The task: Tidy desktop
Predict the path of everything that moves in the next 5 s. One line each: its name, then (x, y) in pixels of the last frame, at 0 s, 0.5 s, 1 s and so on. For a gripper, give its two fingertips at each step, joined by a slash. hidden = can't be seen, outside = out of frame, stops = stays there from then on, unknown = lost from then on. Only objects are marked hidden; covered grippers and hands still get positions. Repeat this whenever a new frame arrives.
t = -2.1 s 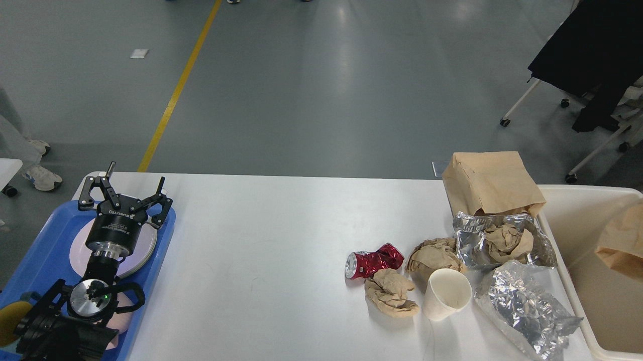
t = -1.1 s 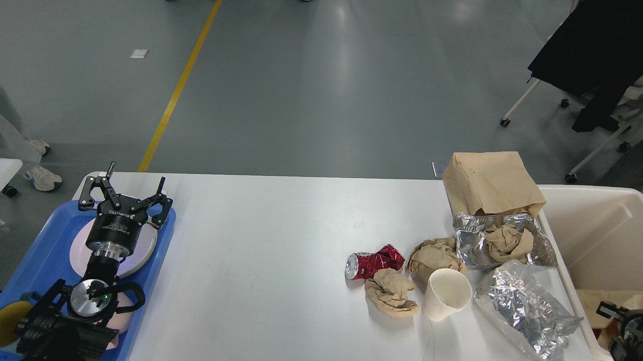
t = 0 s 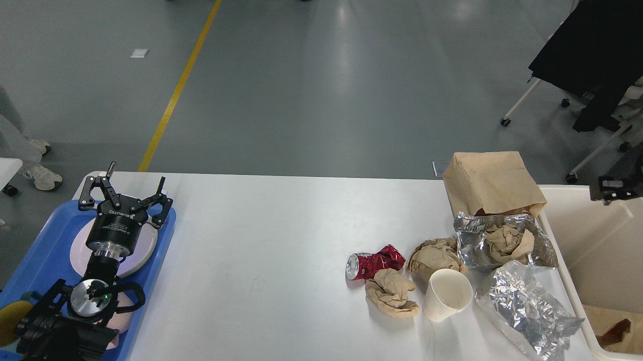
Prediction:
brown paper bag: (492, 186) (492, 186) (492, 186) (492, 186) (492, 186) (492, 186) (492, 186) (492, 186) (489, 184) (480, 176) (481, 154)
foil tray: (504, 241) (504, 241) (504, 241) (504, 241) (504, 241) (504, 241) (504, 241) (506, 243) (514, 246) stops
crumpled brown paper: (508, 243) (508, 243) (508, 243) (508, 243) (508, 243) hidden hidden hidden hidden (522, 251) (524, 250)
robot's right gripper: (602, 193)/outside (525, 176)/(586, 165) (508, 202)/(569, 191) (467, 167)/(525, 164) (475, 162)/(519, 154) (446, 198)/(484, 190) (457, 207)/(492, 199) (467, 205)/(486, 202) (475, 204)/(475, 204) (471, 193)/(471, 193) (499, 148)/(499, 148)

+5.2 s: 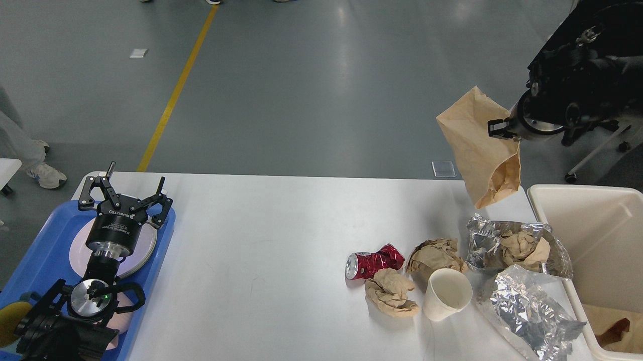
brown paper bag: (482, 145) (555, 198) (598, 229) (641, 247) (634, 259) (612, 277) (613, 281) (610, 286) (601, 287) (587, 276) (587, 276)
robot's right gripper: (523, 134)/(523, 134) (591, 177)/(591, 177) outside outside outside (603, 295)/(603, 295) (615, 306)/(615, 306) (595, 307)/(633, 328) (594, 299)/(639, 325) (625, 280)/outside (593, 259)/outside

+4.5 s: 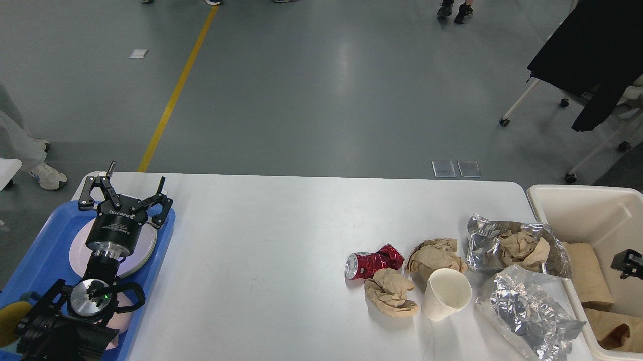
crumpled foil sheet: (529, 313) (529, 313) (529, 313) (529, 313) (529, 313) (529, 313) (527, 313) (528, 315) (536, 322) (541, 333) (572, 328)
robot's right gripper: (625, 279)/outside (590, 258)/outside (559, 225)/(627, 229) (554, 283)/(618, 299) (501, 312)/(545, 325) (517, 328)/(550, 310) (491, 342)/(520, 323) (499, 340)/(509, 335) (507, 339)/(507, 339) (508, 345)/(508, 345) (530, 315)/(530, 315)

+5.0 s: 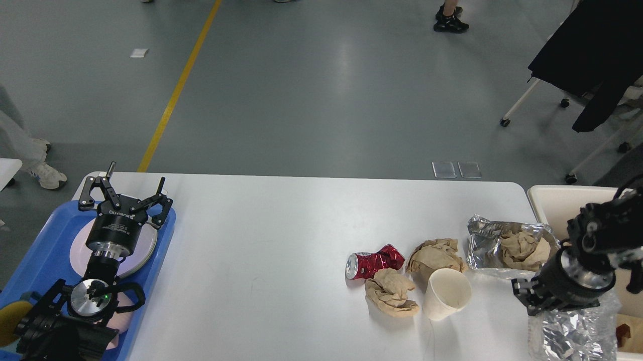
crumpled foil sheet: (573, 328) (612, 282) (628, 254) (634, 255) (635, 269) (637, 282) (623, 281) (601, 276) (585, 271) stops
robot's right gripper: (531, 313)/(531, 313) (587, 244)/(587, 244) (616, 212)/(616, 212) outside (629, 254)/(629, 254) (621, 295)/(621, 295) (593, 289)/(632, 308) (596, 278)/(642, 301) (620, 268)/outside (577, 251)/(642, 251) (528, 231)/(596, 233)

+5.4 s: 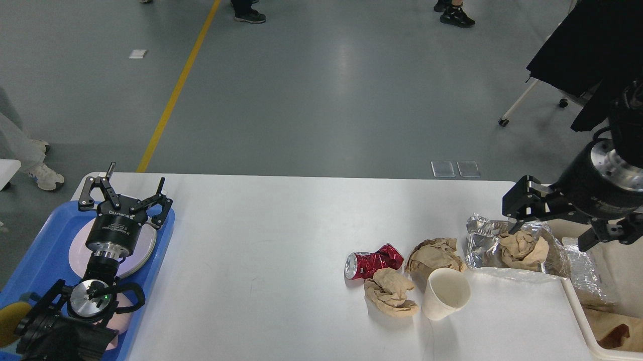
foil tray: (517, 247) (517, 247) (517, 247) (517, 247) (517, 248) (515, 250) (512, 244) (539, 228) (581, 215) (633, 250) (633, 293)
crumpled brown paper: (524, 250) (524, 250) (524, 250) (524, 250) (524, 250) (520, 248) (517, 239) (550, 218) (596, 204) hidden (639, 284)
robot's right gripper: (512, 231)/(576, 246) (507, 211)/(549, 245) (506, 249)/(533, 286) (506, 256)/(528, 292) (507, 276)/(516, 292) (511, 284)/(511, 284) (511, 280)/(511, 280) (546, 258)/(546, 258) (605, 255)/(605, 255) outside outside

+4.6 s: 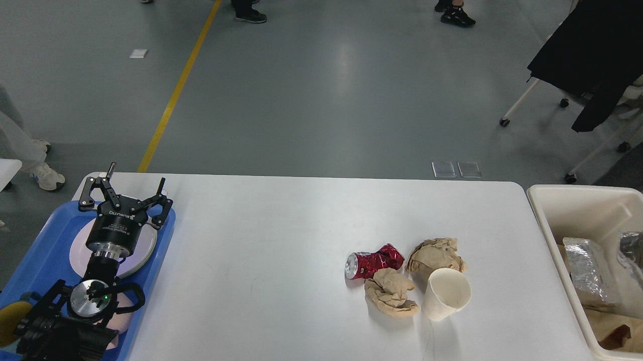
foil tray: (641, 257) (631, 300) (621, 287) (615, 297) (611, 306) stops
crumpled brown paper: hidden (639, 284) (614, 295) hidden hidden hidden hidden hidden hidden hidden hidden
robot's right gripper: outside outside outside outside outside (625, 256)/outside (533, 222)/(595, 210) (489, 220)/(551, 210) (472, 257)/(526, 249) (445, 275)/(492, 268) (448, 292)/(482, 289)

